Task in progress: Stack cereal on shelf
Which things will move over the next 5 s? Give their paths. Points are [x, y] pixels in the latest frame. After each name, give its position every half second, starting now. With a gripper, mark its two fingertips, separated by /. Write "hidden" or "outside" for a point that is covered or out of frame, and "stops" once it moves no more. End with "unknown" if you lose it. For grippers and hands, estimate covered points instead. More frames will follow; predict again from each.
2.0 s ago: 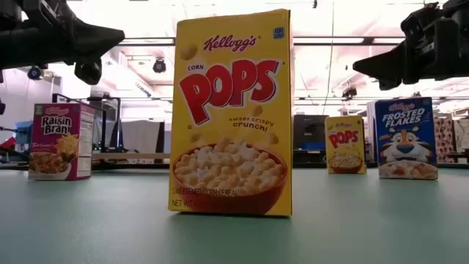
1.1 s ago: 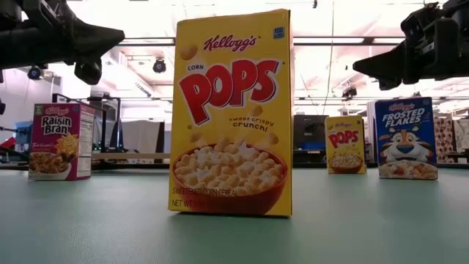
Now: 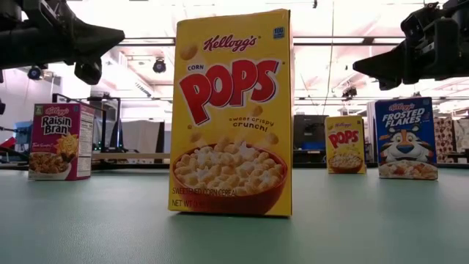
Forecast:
robot's left gripper: [125, 37]/[125, 37] [125, 37]/[125, 37] [125, 37]/[125, 37] [126, 32]/[126, 32] [129, 50]/[129, 50] [129, 53]/[129, 53] [129, 54]/[129, 54] [130, 47]/[130, 47] [131, 48]/[131, 48] [131, 52]/[131, 52] [132, 52]/[132, 52]

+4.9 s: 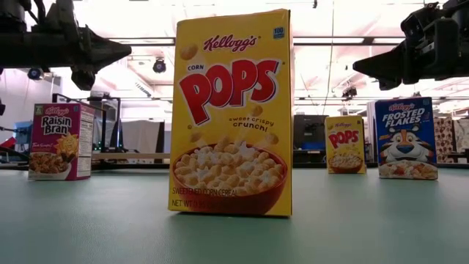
purple Raisin Bran cereal box: [62, 142] [62, 142] [62, 142] [62, 142] [62, 142] [62, 142] [62, 142] [62, 142] [62, 142] [61, 141] [76, 132]
robot's left gripper: [132, 52]/[132, 52] [134, 58]/[134, 56] [128, 68]/[126, 62] [111, 87]/[108, 81] [84, 102]/[81, 98] [83, 107]/[76, 99] [82, 110]/[69, 102] [78, 106]/[64, 101] [78, 117]/[63, 116] [76, 121]/[66, 121] [90, 110]/[87, 110]

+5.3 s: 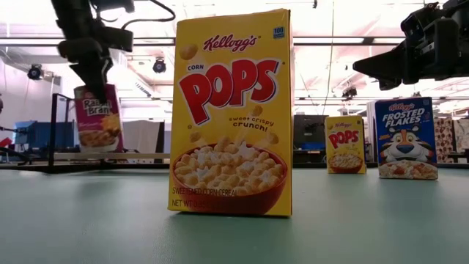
purple Raisin Bran cereal box: [99, 119] [114, 115] [117, 124] [120, 129] stops
robot's left gripper: [107, 101]/[105, 101] [119, 101]/[119, 102] [126, 114]/[125, 115] [128, 115]/[128, 118] [126, 115]/[125, 119] [127, 112]/[125, 116] [131, 108]/[130, 113] [132, 96]/[131, 101] [133, 98]/[135, 98] [132, 113]/[138, 115] [124, 113]/[129, 116]

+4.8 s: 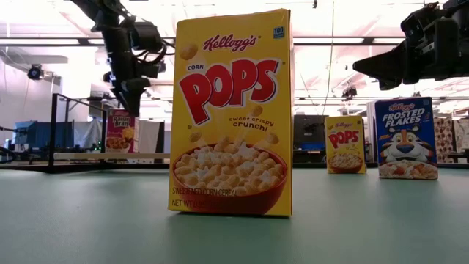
purple Raisin Bran cereal box: hidden hidden hidden hidden hidden hidden hidden hidden hidden [35, 112] [89, 104]
robot's left gripper: [129, 113]/[135, 116] [118, 115]/[123, 115] [105, 106]/[106, 103] [40, 85]/[35, 77] [21, 71]/[15, 55] outside outside outside outside [51, 90]/[44, 88] [93, 89]/[96, 87]

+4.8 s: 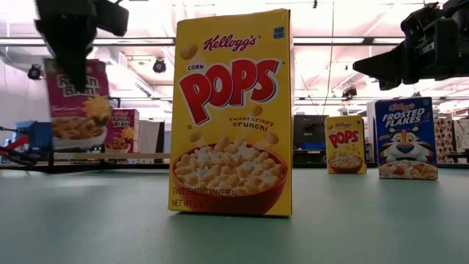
purple Raisin Bran cereal box: [78, 104] [107, 103] [105, 113] [103, 122] [103, 124] [102, 125] [101, 125] [103, 124] [105, 124] [107, 125] [111, 126]
robot's left gripper: [81, 92]/[82, 90] [105, 94]/[110, 94] [108, 102]/[114, 103] [97, 113]/[110, 114] [95, 114]/[111, 115] [94, 115]/[109, 116] [95, 115]/[110, 116] [94, 115]/[110, 116] [93, 115]/[110, 115] [97, 116]/[115, 115] [99, 116]/[115, 115]

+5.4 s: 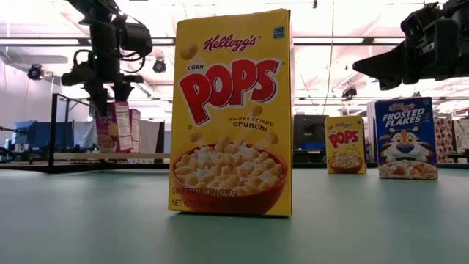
robot's left gripper: [103, 115]/[117, 113] [100, 117]/[118, 113] [106, 119]/[122, 113] [104, 108]/[120, 102] [116, 96]/[134, 87] [124, 87]/[148, 78] [93, 93]/[122, 93] [80, 114]/[110, 117] [85, 123]/[114, 125] [88, 124]/[116, 125] [91, 122]/[121, 123]

